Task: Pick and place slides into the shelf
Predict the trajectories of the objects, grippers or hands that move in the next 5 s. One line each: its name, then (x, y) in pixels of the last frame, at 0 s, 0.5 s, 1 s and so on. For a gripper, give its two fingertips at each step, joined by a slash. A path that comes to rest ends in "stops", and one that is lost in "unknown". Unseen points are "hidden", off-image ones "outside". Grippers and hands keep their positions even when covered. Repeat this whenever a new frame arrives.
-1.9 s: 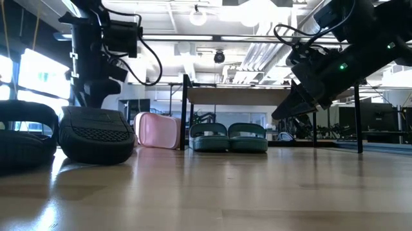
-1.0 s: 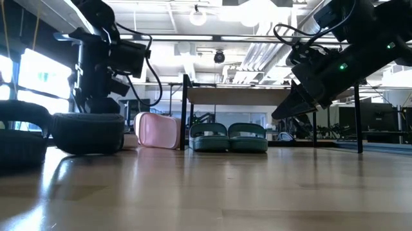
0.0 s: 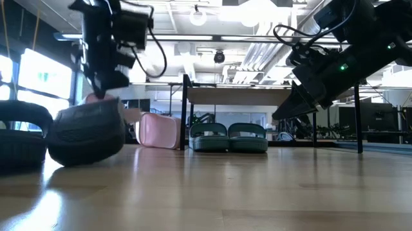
pink slide sandal: (110, 113) (118, 69) (126, 47) (170, 8) hidden hidden hidden (355, 134) (350, 137) (344, 140) (339, 144)
black slide sandal: (87, 133) (87, 130) (127, 136) stops
robot's left gripper: (101, 98)/(101, 98) (108, 63)/(108, 63) (119, 43)/(119, 43) outside outside outside (347, 73)/(347, 73) (346, 102)/(346, 102) (336, 113)/(338, 117) (331, 110)/(340, 127) (321, 84)/(328, 100)
robot's right gripper: (273, 118)/(274, 118) (273, 118)/(275, 119) (273, 118)/(275, 119) (268, 97)/(270, 98) (287, 35)/(287, 39) (307, 3)/(307, 7) outside outside outside outside/(397, 1) outside/(391, 9)

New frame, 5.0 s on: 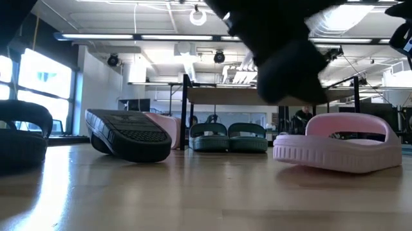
pink slide sandal: (339, 144) (339, 144) (339, 144) (339, 144) (339, 144) (339, 144) (339, 144) (335, 145) (334, 143) (336, 126) (327, 83)
robot's left gripper: (321, 84)/(328, 100) (248, 71)/(233, 73) (213, 26)/(204, 23) (199, 10)/(196, 6) (167, 31)/(165, 27) (163, 36)/(160, 33) stops
robot's right gripper: outside/(391, 9) (378, 7)/(375, 11) outside/(351, 1) (378, 30)/(377, 30) (392, 54)/(389, 53) (362, 95)/(368, 87) (359, 126)/(367, 113) (357, 136)/(360, 127) (352, 130)/(352, 129) (323, 109)/(323, 109) (309, 66)/(309, 66)

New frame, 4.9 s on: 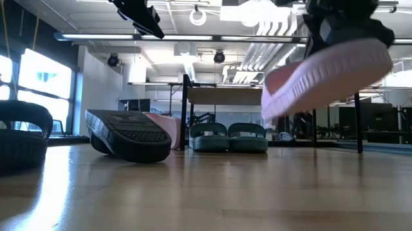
pink slide sandal: (325, 79) (335, 98) (345, 118) (352, 134) (346, 136) (340, 139) (341, 140) (347, 139) (348, 140) stops
robot's right gripper: (305, 73)/(305, 73) (365, 77)/(365, 77) (362, 112)/(362, 112) (346, 119)/(346, 119) (337, 124)/(337, 124) (338, 126)/(338, 126) (339, 128)/(341, 120) (341, 103)/(343, 96) (357, 71)/(360, 71) (410, 119)/(410, 119) (387, 147)/(387, 147)

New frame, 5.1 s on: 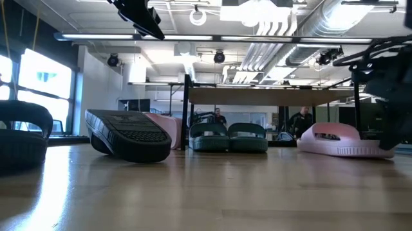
pink slide sandal: (344, 141) (330, 140) (326, 140) (321, 139) stops
pink slide sandal: (158, 131) (158, 131) (158, 131) (158, 131) (158, 131) (158, 131) (158, 131) (158, 131) (158, 131) (155, 131) (152, 117)
robot's left gripper: (163, 38)/(161, 35) (163, 38)/(160, 35) (159, 41)/(157, 38) (156, 48)/(154, 46) (156, 65)/(158, 65) (143, 93)/(147, 95) (141, 106)/(147, 110) (140, 112)/(150, 120) (138, 118)/(147, 124) (142, 121)/(143, 122) (143, 110)/(143, 110)
robot's right gripper: (383, 149)/(383, 149) (363, 145)/(363, 145) (350, 141)/(350, 141) (347, 138)/(347, 138) (331, 121)/(331, 121) (325, 110)/(325, 110) (321, 108)/(324, 106) stops

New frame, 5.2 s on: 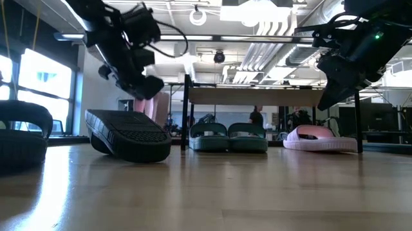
pink slide sandal: (151, 110) (151, 56) (178, 5) (198, 25) (239, 81) (253, 107) (265, 132) (270, 143) (270, 143) (271, 143) (290, 144)
robot's left gripper: (143, 99)/(143, 99) (146, 57)/(146, 58) outside (211, 19)/(211, 19) (259, 61)/(259, 61) (277, 99)/(277, 99) (284, 96)/(278, 110) (261, 67)/(250, 86) (177, 82)/(160, 79) (163, 140)/(159, 140) (203, 153)/(202, 153)
robot's right gripper: (320, 109)/(323, 107) (320, 109)/(323, 107) (325, 104)/(328, 103) (355, 83)/(356, 84) (381, 81)/(379, 82) (390, 85)/(388, 86) (389, 85)/(388, 86) (389, 85)/(388, 86) (382, 82)/(381, 83) (383, 76)/(382, 78) (383, 76)/(382, 78)

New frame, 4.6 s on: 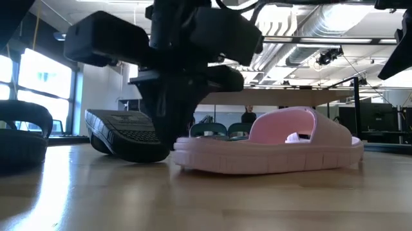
pink slide sandal: (271, 144) (297, 144) (317, 144) (320, 145) (330, 146) (336, 146) (327, 146) (318, 145) (306, 143) (303, 142) (309, 142)
robot's left gripper: (171, 150)/(169, 150) (227, 150)/(227, 150) (294, 132)/(294, 132) (231, 166)/(231, 166) (276, 154)/(276, 154) (269, 151)/(269, 151) (195, 157)/(195, 157) (174, 159)/(173, 159) (177, 143)/(177, 143) (179, 134)/(179, 134) (178, 134)/(178, 134)
robot's right gripper: (383, 76)/(382, 78) (384, 76)/(383, 78) (391, 76)/(389, 79) (404, 57)/(399, 64) outside outside (373, 155)/(373, 155) (337, 164)/(337, 164) (328, 164)/(328, 164) (331, 165)/(331, 165) (354, 160)/(354, 160)

